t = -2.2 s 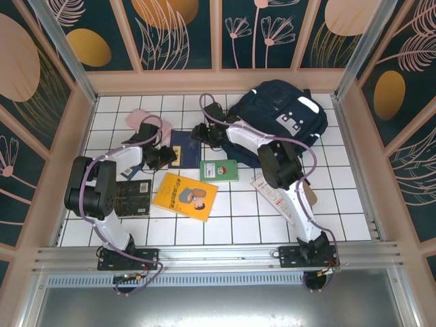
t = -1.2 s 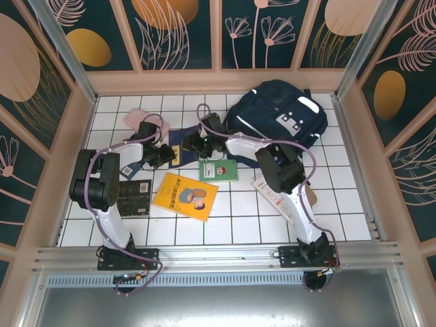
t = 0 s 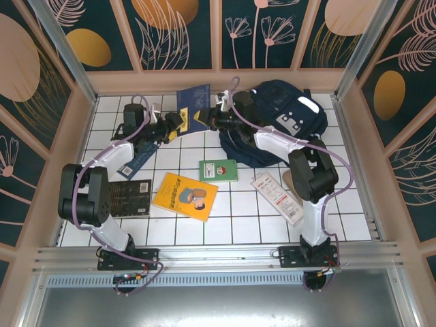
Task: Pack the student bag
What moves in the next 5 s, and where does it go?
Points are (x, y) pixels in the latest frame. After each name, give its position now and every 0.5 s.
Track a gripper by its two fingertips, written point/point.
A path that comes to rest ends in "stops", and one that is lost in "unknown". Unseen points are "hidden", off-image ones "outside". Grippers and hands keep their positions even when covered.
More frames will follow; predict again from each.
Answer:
navy book with yellow label: (193, 110) (190, 108) (190, 111) (190, 113) (190, 115) (189, 117) (189, 118) (189, 119) (189, 120) (189, 122) (193, 124)
navy backpack: (274, 124) (274, 124) (274, 124) (274, 124) (274, 124) (275, 124) (277, 123) (277, 123) (278, 123) (279, 123) (263, 121)
robot's left gripper: (179, 131)/(184, 121) (180, 115)/(180, 114) (180, 116)/(180, 115) (179, 117)/(180, 116) (179, 119)/(180, 118) (179, 121)/(180, 120) (179, 122)/(180, 121) stops
robot's right gripper: (195, 117)/(196, 118) (193, 117)/(194, 118) (211, 119)/(218, 123) (235, 120)/(247, 120) (247, 139)/(260, 135) (250, 140)/(256, 138) (252, 134)/(252, 134) (248, 138)/(259, 134) (255, 142)/(268, 138) (258, 140)/(259, 140) (245, 108)/(245, 108)

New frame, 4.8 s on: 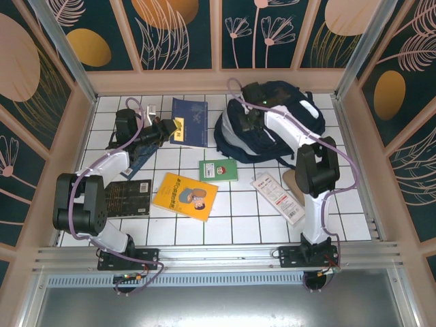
navy book with yellow label: (189, 123) (198, 126) (228, 123) hidden hidden hidden hidden hidden hidden hidden hidden
yellow illustrated book: (185, 197) (185, 197) (185, 197) (185, 197) (185, 197) (185, 197) (185, 197) (185, 197) (185, 197) (185, 196) (184, 183)
navy backpack: (270, 123) (251, 119) (245, 117) (242, 116) (247, 118) (253, 120) (258, 123) (259, 123) stops
robot's left gripper: (179, 127)/(179, 126) (188, 129)/(188, 128) (218, 123)/(219, 122) (244, 118)/(245, 117) (247, 127)/(254, 121) (221, 117)/(230, 109) (176, 131)/(188, 122) (148, 152)/(159, 142) (141, 157)/(154, 146) (131, 156)/(144, 145) (137, 162)/(148, 152)
robot's right gripper: (249, 124)/(249, 123) (238, 99)/(238, 99) (231, 98)/(231, 98) (231, 93)/(231, 93) (239, 94)/(239, 94) (246, 99)/(246, 99) (244, 105)/(251, 109) (219, 121)/(230, 124) (186, 160)/(192, 159) (171, 183)/(175, 181) (181, 160)/(185, 160)

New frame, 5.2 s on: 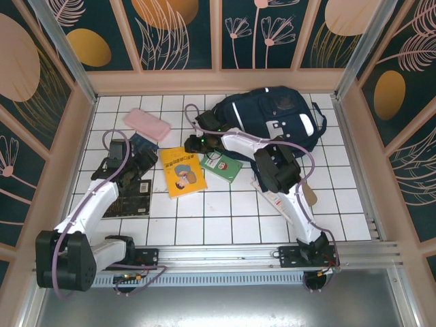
yellow illustrated book: (183, 171) (183, 170) (183, 170) (181, 168) (178, 167) (177, 167) (175, 166) (169, 162) (172, 163) (180, 165) (179, 165)
robot's left gripper: (143, 167)/(153, 157) (157, 176)/(165, 170) (161, 182)/(167, 177) (163, 178)/(167, 175) (161, 177)/(165, 175) (160, 178)/(164, 176) (161, 179)/(164, 176) (163, 179)/(166, 177) stops
robot's right gripper: (187, 150)/(193, 150) (192, 154)/(203, 156) (193, 170)/(205, 171) (189, 168)/(198, 170) (187, 160)/(193, 164) (182, 154)/(188, 156) (186, 161)/(192, 163) (174, 150)/(177, 154) (174, 148)/(181, 151) (186, 160)/(197, 161) (189, 152)/(201, 151)

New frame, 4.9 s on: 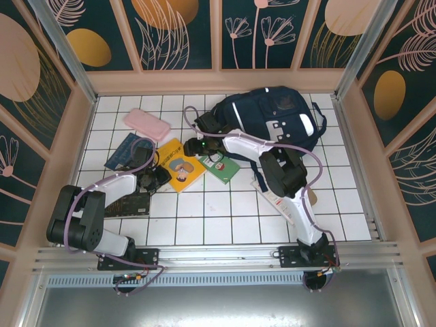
yellow illustrated book: (179, 165) (179, 165) (179, 165) (178, 165) (177, 164) (178, 163) (176, 159) (178, 158) (188, 131) (189, 121) (185, 123)
robot's left gripper: (164, 181)/(168, 178) (165, 181)/(169, 178) (163, 180)/(167, 177) (156, 152)/(165, 145) (155, 180)/(162, 175) (160, 177)/(164, 174) (159, 177)/(164, 174) (159, 178)/(164, 175) (160, 152)/(170, 142) (173, 134)/(177, 125) (176, 124)/(176, 123)
robot's right gripper: (188, 152)/(199, 151) (185, 156)/(192, 155) (191, 156)/(191, 156) (194, 134)/(197, 135) (182, 153)/(191, 152) (184, 155)/(194, 154) (183, 154)/(189, 155) (180, 164)/(183, 165) (193, 138)/(195, 139) (192, 128)/(192, 130) (192, 124)/(194, 128)

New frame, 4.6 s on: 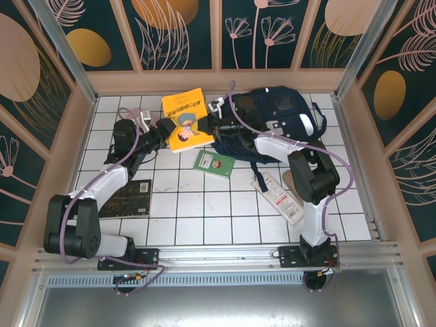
yellow illustrated book: (188, 120) (185, 124) (181, 127) (181, 128) (183, 129) (200, 126) hidden hidden hidden hidden hidden
navy backpack: (262, 123) (262, 123) (262, 123) (262, 123) (261, 123) (256, 122) (251, 119) (250, 119) (254, 120) (259, 123) (261, 125)
robot's left gripper: (175, 131)/(177, 123) (175, 125)/(175, 124) (170, 130)/(171, 129) (170, 132)/(171, 130) (172, 134)/(173, 132) (189, 129)/(191, 127) (225, 119)/(226, 117) (255, 122)/(256, 120) (246, 128)/(259, 122) (212, 122)/(228, 116) (154, 133)/(171, 123)
robot's right gripper: (192, 128)/(192, 130) (193, 122)/(197, 125) (221, 120)/(229, 121) (226, 130)/(235, 128) (232, 124)/(232, 124) (240, 101)/(240, 101) (243, 92)/(243, 92) (244, 92)/(244, 92) (249, 94)/(249, 94) (252, 100)/(252, 100) (244, 102)/(252, 106)

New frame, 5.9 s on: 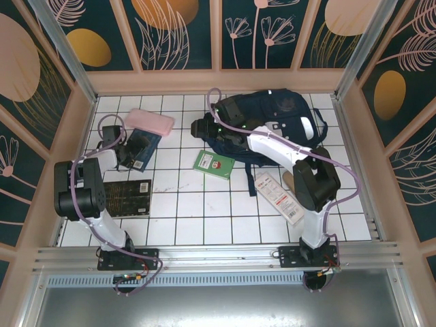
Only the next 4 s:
blue book with barcodes: (139, 149) (159, 156) (162, 157) (162, 157) (163, 155) (157, 154) (153, 149) (165, 142) (177, 134)
robot's left gripper: (135, 158)/(146, 145) (171, 163)/(179, 150) (143, 159)/(152, 148) (146, 166)/(150, 162) (149, 164)/(151, 162) (142, 163)/(144, 161) (146, 166)/(148, 164) (148, 167)/(150, 165) (151, 149)/(158, 137)
robot's right gripper: (195, 129)/(216, 131) (192, 128)/(212, 131) (183, 138)/(200, 141) (173, 146)/(184, 147) (171, 152)/(178, 153) (167, 154)/(172, 155) (151, 148)/(158, 150) (162, 154)/(163, 154) (181, 138)/(183, 139)

